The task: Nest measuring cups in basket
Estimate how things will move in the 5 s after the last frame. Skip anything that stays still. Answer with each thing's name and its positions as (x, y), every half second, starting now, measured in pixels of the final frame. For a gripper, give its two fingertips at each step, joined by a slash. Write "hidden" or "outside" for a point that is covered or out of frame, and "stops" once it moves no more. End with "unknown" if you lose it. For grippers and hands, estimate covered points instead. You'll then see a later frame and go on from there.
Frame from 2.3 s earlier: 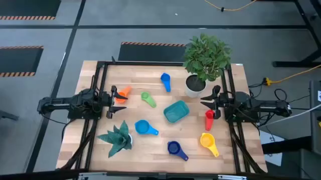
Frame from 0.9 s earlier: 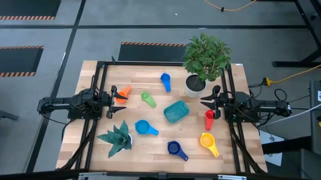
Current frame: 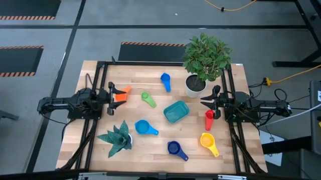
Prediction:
light blue measuring cup: (145, 128) (145, 128) (145, 128) (145, 128) (145, 128) (145, 128) (145, 128) (145, 128) (145, 127) (144, 123) (144, 121)
robot's left gripper: (126, 93)/(126, 101) (125, 84)/(125, 92) (147, 85)/(149, 91) (147, 102)/(149, 108) (144, 112)/(146, 119) (142, 115)/(143, 122) (141, 117)/(142, 124) (142, 120)/(143, 126) (143, 119)/(143, 121) (145, 114)/(145, 114) (146, 113)/(146, 113)

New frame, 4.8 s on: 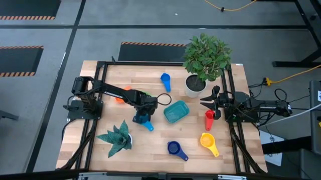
yellow measuring cup: (209, 143) (209, 143) (209, 143) (209, 143) (209, 143) (209, 143) (209, 143) (209, 143) (209, 144) (207, 145) (194, 134)
robot's left gripper: (146, 113)/(145, 113) (147, 112)/(146, 114) (148, 113)/(146, 117) (150, 109)/(149, 113) (148, 105)/(148, 109) stops
robot's right gripper: (200, 103)/(200, 99) (200, 103)/(200, 99) (201, 103)/(200, 99) (202, 100)/(202, 97) (206, 101)/(205, 98) (206, 124)/(205, 122) (211, 137)/(211, 134) (208, 135)/(208, 132) (208, 135)/(208, 132) (206, 135)/(206, 135) (202, 133)/(202, 133)

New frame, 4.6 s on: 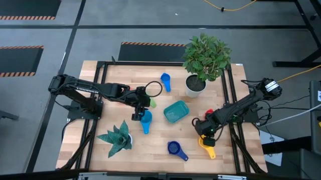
yellow measuring cup: (207, 145) (190, 131) (174, 116) (163, 105) (157, 105) (156, 105) (156, 105) (151, 102) (144, 101) (143, 107) (142, 111)
robot's left gripper: (149, 105)/(148, 109) (149, 105)/(149, 109) (151, 107)/(151, 111) (152, 113)/(153, 117) (152, 113)/(154, 117) (152, 114)/(153, 116) (153, 115)/(153, 115) (152, 115)/(152, 115) (137, 110)/(137, 110) (141, 117)/(141, 117) (141, 121)/(141, 121)
robot's right gripper: (206, 135)/(206, 135) (198, 130)/(198, 130) (177, 108)/(177, 107) (167, 96)/(167, 96) (162, 98)/(162, 98) (160, 97)/(161, 97) (160, 98)/(161, 97) (161, 99)/(163, 95) (172, 101)/(173, 97) (168, 102)/(169, 98) (154, 100)/(156, 96)

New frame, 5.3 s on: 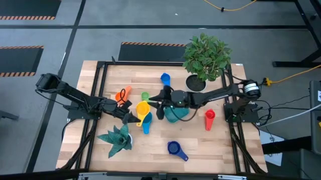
yellow measuring cup: (142, 111) (142, 112) (142, 112) (142, 112) (143, 112) (146, 115) (146, 116) (146, 117) (146, 118) stops
robot's right gripper: (148, 102)/(149, 99) (145, 105)/(146, 102) (146, 107)/(147, 103) (146, 106)/(147, 103) (146, 104)/(146, 104) (149, 105)/(149, 105) (148, 108)/(149, 108) (148, 109)/(148, 109) (148, 110)/(149, 109) stops

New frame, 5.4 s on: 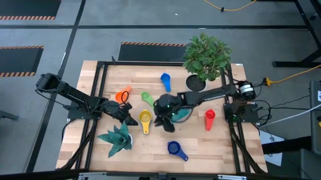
navy blue measuring cup: (177, 150) (177, 150) (177, 150) (177, 150) (177, 150) (177, 150) (169, 147) (161, 138) (153, 129) (145, 120) (146, 120)
robot's left gripper: (138, 124)/(138, 125) (138, 124)/(138, 125) (138, 124)/(138, 125) (138, 124)/(138, 125) (138, 124)/(138, 125) (138, 124)/(138, 125) (138, 122)/(138, 123) (136, 115)/(135, 116) (131, 108)/(131, 110) stops
robot's right gripper: (156, 126)/(155, 124) (172, 140)/(171, 138) (172, 141)/(172, 138) (174, 141)/(173, 138) (174, 142)/(173, 139) (173, 141)/(173, 140) (167, 137)/(167, 137) (151, 125)/(151, 125) (148, 112)/(148, 112) stops

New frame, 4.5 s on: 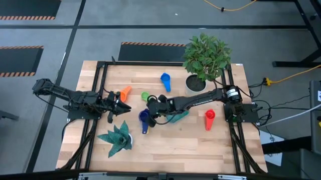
robot's left gripper: (131, 108)/(131, 111) (131, 108)/(131, 111) (131, 108)/(131, 111) (131, 109)/(131, 111) (132, 105)/(131, 107) (132, 99)/(132, 102) (121, 80)/(123, 81) (110, 94)/(114, 93) (110, 99)/(114, 98) (114, 98)/(119, 97) (113, 97)/(118, 96)
robot's right gripper: (148, 111)/(149, 111) (149, 111)/(149, 111) (148, 112)/(149, 110) (148, 114)/(149, 111) (164, 115)/(165, 111) (177, 115)/(178, 111) (179, 114)/(180, 111) (178, 116)/(178, 113) stops

